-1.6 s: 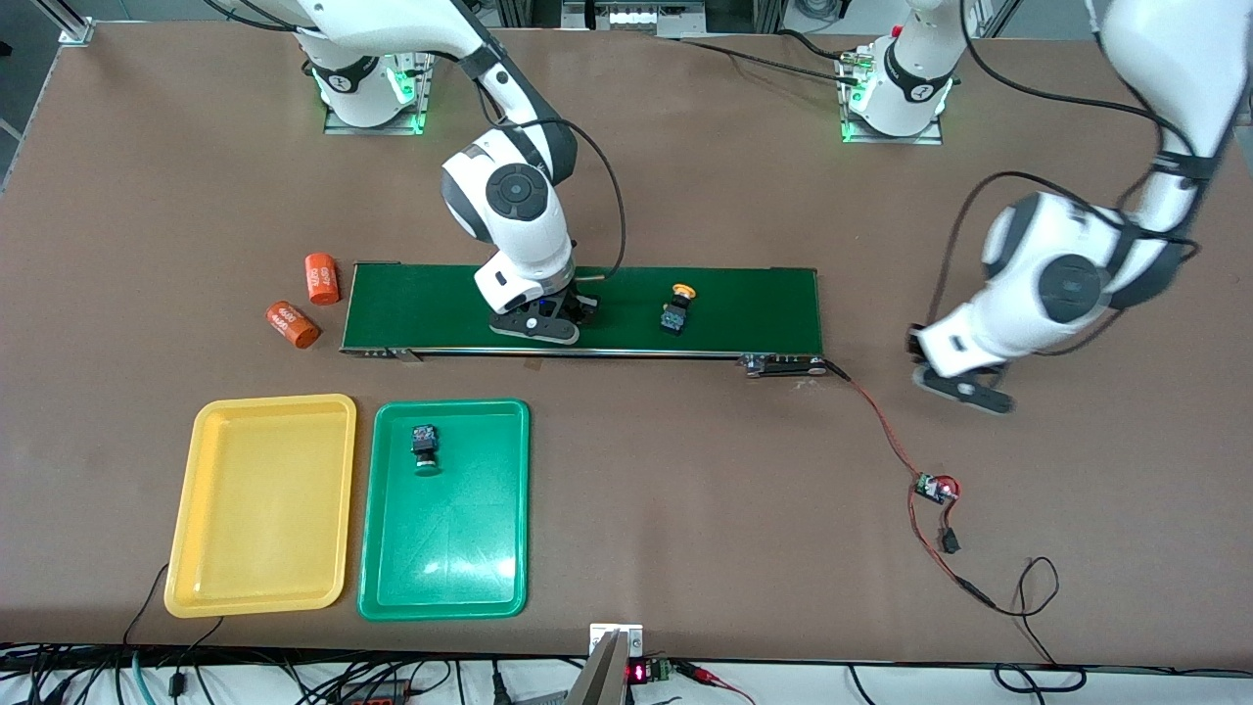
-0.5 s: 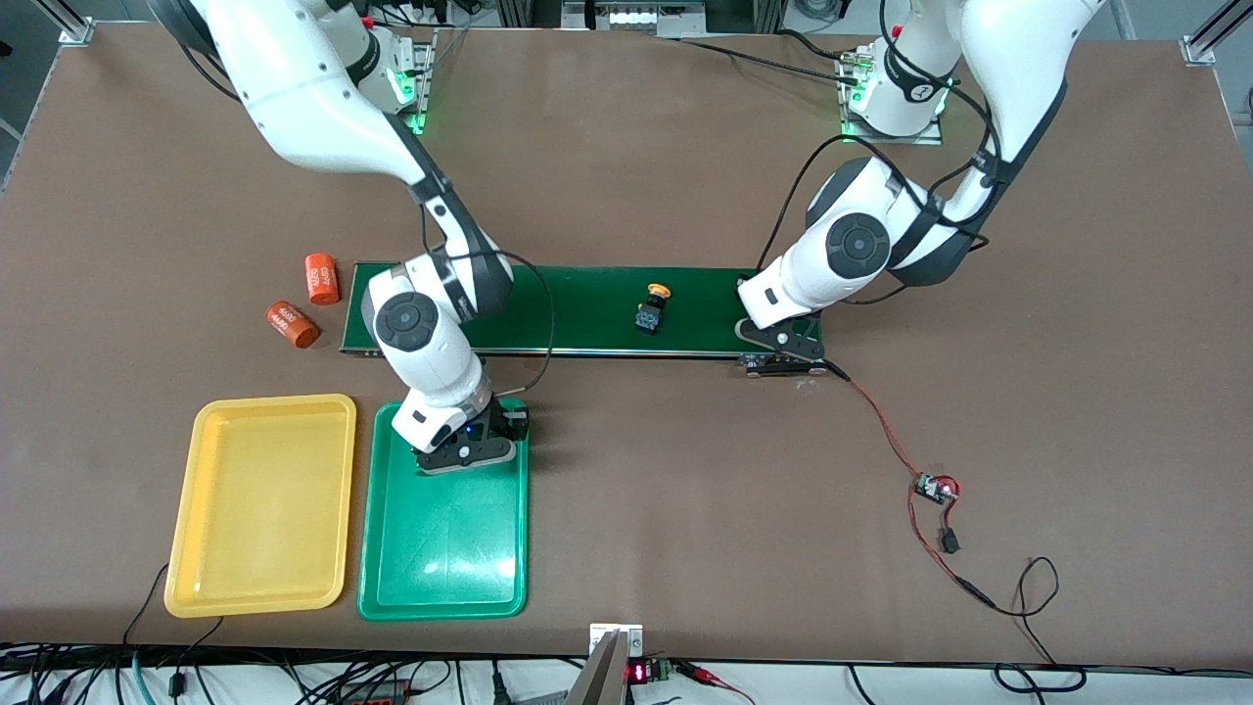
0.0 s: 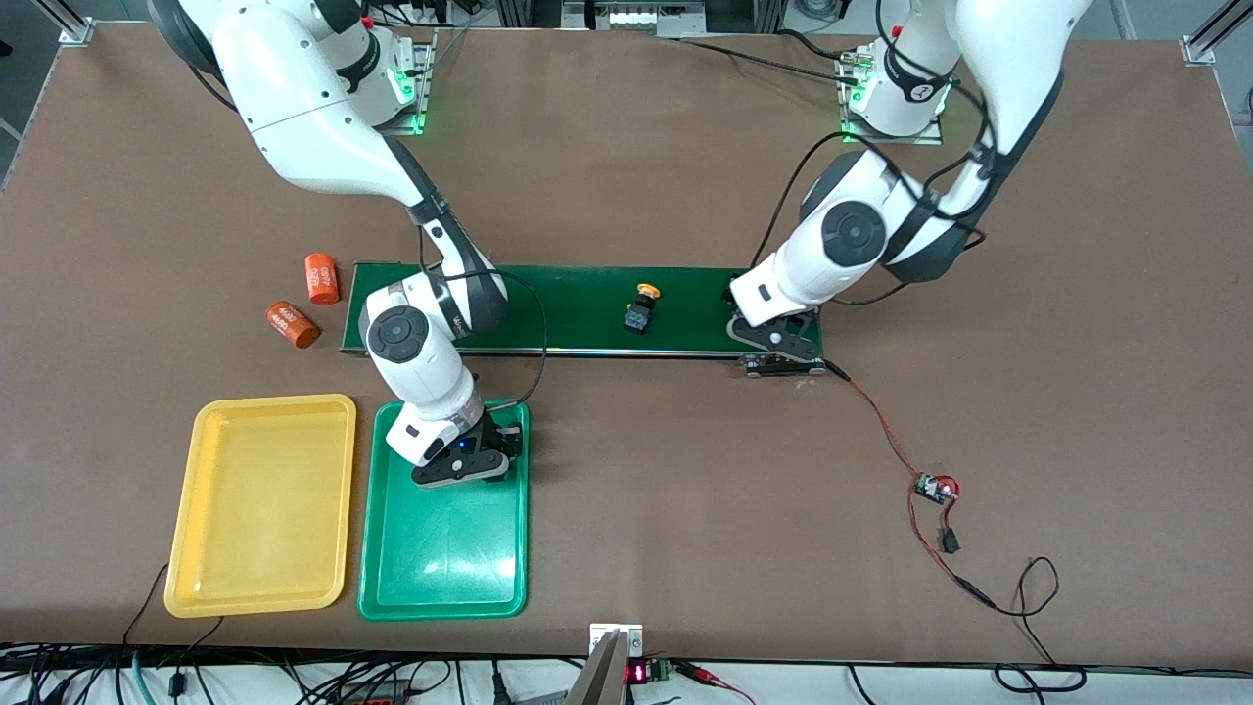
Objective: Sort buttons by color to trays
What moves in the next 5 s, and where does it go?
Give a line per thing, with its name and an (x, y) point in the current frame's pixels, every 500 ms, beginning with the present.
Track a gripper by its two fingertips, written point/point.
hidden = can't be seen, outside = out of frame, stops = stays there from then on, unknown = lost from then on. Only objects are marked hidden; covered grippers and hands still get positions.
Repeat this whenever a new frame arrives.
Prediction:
black button with yellow cap: (640, 307) (630, 307) (619, 307) (607, 307) (596, 307) (589, 305) (584, 302) (576, 302) (545, 315) (386, 375) (326, 410)
black button with yellow cap: hidden hidden (717, 300) (710, 300) (699, 300) (689, 300) (678, 300) (667, 300) (657, 300) (645, 300) (633, 300)
robot's left gripper: (733, 307)/(773, 320) (864, 335)/(928, 339) (1004, 325)/(1078, 322) (1109, 279)/(1192, 276) (1111, 297)/(1196, 295) (1088, 309)/(1170, 307) (1083, 295)/(1164, 294) (1086, 292)/(1168, 290) (1067, 291)/(1149, 292) stops
robot's right gripper: (479, 471)/(507, 466) (459, 455)/(512, 445) (436, 390)/(495, 384) (455, 313)/(513, 318) (486, 294)/(541, 306) (510, 298)/(563, 312) (538, 296)/(589, 307) (545, 310)/(573, 315) (523, 326)/(545, 328) (367, 386)/(391, 386) (244, 404)/(267, 401)

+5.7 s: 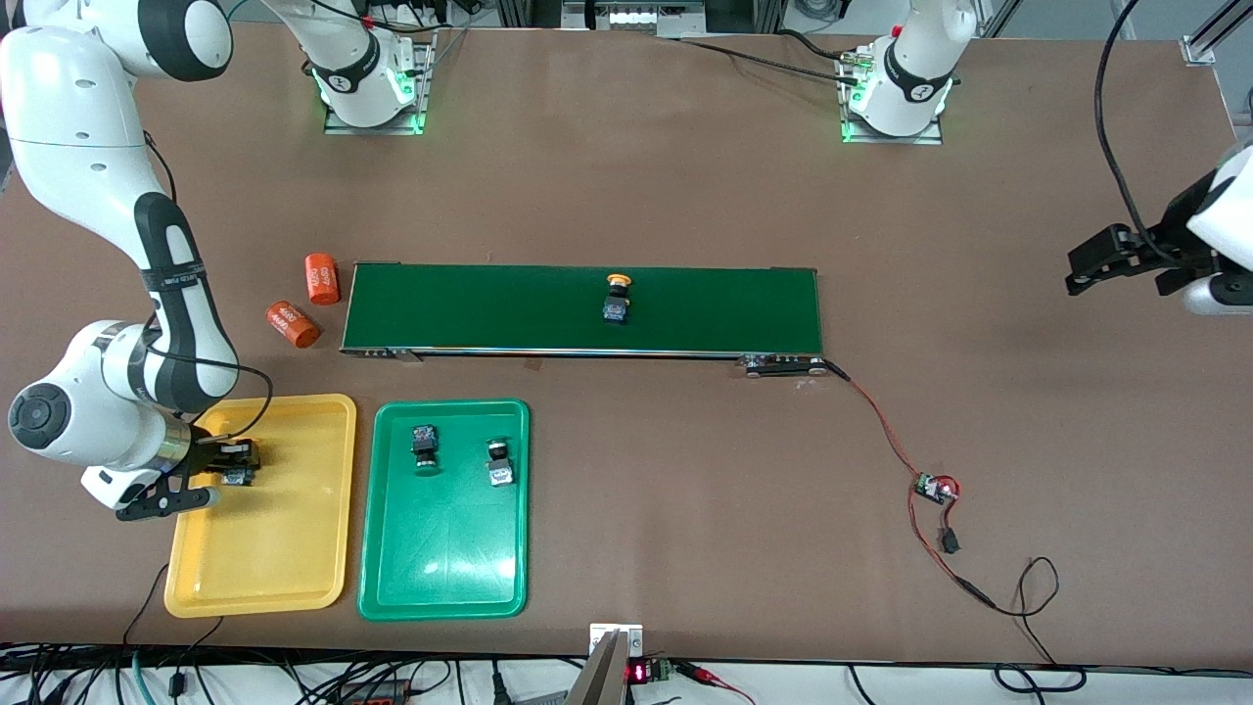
black button with yellow cap: (617, 300) (605, 300) (593, 300) (582, 300) (572, 298) (566, 306) (567, 309) (559, 317) (438, 365) (306, 428) (290, 455)
robot's right gripper: (229, 467)/(254, 463) (227, 463)/(279, 454) (332, 440)/(386, 444) (466, 385)/(521, 394) (526, 338)/(579, 349) (522, 318)/(574, 330) (535, 308)/(569, 316) (531, 317)/(553, 322) (424, 383)/(447, 387) (293, 443)/(317, 443) (280, 467)/(303, 467)

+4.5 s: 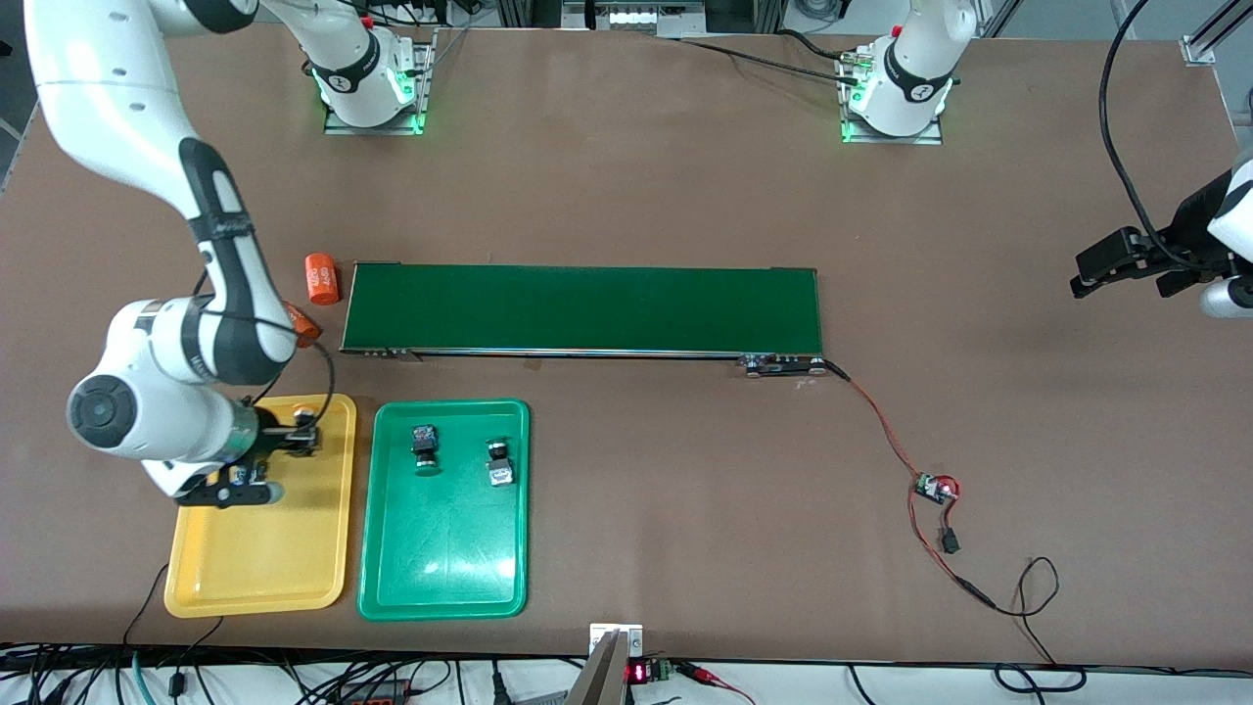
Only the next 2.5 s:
black button with yellow cap: (300, 431) (290, 456) stops
robot's right gripper: (289, 445)/(313, 445) (281, 468)/(304, 467) (272, 471)/(309, 469) (245, 460)/(301, 457) (148, 354)/(221, 349) (133, 226)/(209, 221)

